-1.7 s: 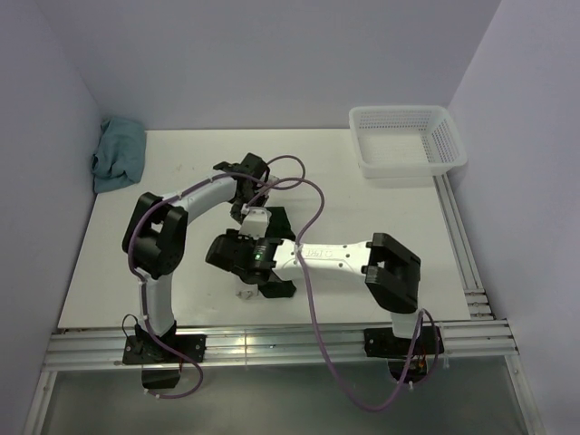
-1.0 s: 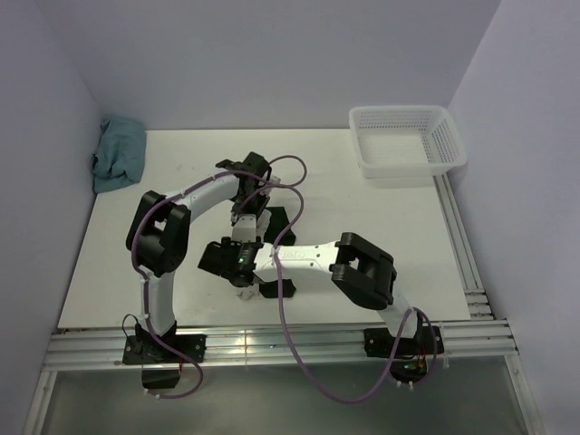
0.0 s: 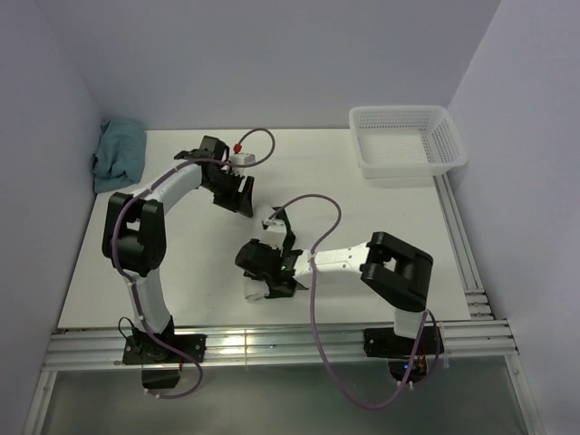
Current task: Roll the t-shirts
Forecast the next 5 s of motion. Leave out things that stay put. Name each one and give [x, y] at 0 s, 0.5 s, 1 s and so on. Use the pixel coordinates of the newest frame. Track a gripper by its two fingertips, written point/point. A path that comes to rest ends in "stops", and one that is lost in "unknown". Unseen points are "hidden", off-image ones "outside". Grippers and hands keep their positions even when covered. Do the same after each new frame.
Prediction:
robot's left gripper: [238, 211]/[253, 215] [246, 225]/[256, 227] [251, 227]/[253, 227] [254, 227]/[255, 227] [254, 227]/[255, 227] [255, 227]/[255, 228] [254, 227]/[257, 228] [252, 215]/[267, 221] [243, 217]/[257, 222] [251, 229]/[264, 232] [264, 232]/[264, 232]
robot's right gripper: [248, 266]/[258, 266] [247, 263]/[254, 266] [244, 263]/[250, 267] [236, 264]/[252, 268] [246, 266]/[266, 268] [233, 254]/[252, 254] [240, 259]/[258, 259] [250, 263]/[264, 263] [252, 262]/[264, 264] stops

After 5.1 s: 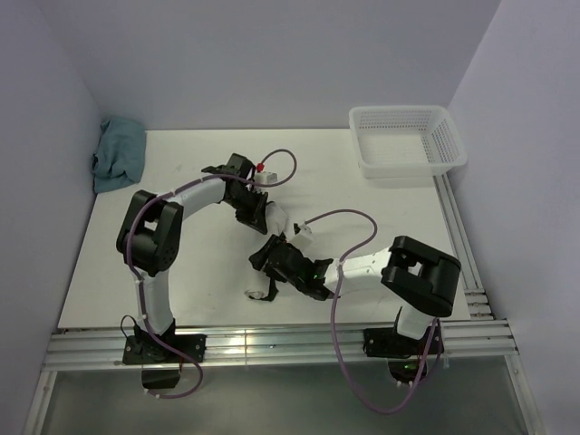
white and dark green rolled t-shirt: [269, 251] [269, 251] [267, 251] [265, 250] [265, 250] [266, 250] [273, 248] [289, 217] [337, 157] [370, 136] [403, 115]
robot's left gripper: [265, 232]/[265, 232] [265, 232]/[265, 232] [265, 232]/[265, 232] [265, 232]/[265, 232] [265, 232]/[265, 232] [257, 224]/[270, 228] [237, 174]/[253, 177] [224, 170]/[240, 174] [217, 177]/[234, 181] [217, 181]/[233, 185] [217, 183]/[232, 187]
robot's right gripper: [251, 259]/[267, 266] [265, 261]/[285, 269] [264, 248]/[282, 257] [255, 244]/[273, 253] [260, 247]/[269, 251] [265, 248]/[267, 250] [273, 246]/[277, 249] [293, 211]/[297, 214] [382, 113]/[384, 118] [397, 119]/[398, 123] [413, 102]/[413, 107]

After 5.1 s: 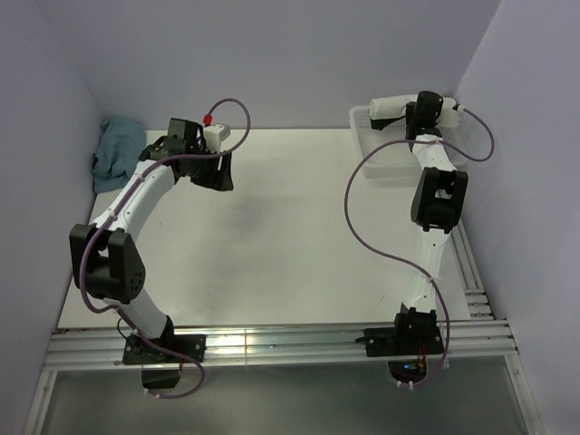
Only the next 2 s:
white and dark green rolled t-shirt: [412, 110] [405, 122] [404, 128] [404, 133] [404, 133]
robot's right gripper: [413, 105]/[413, 109] [405, 120]/[405, 124] [404, 118]/[404, 134] stops

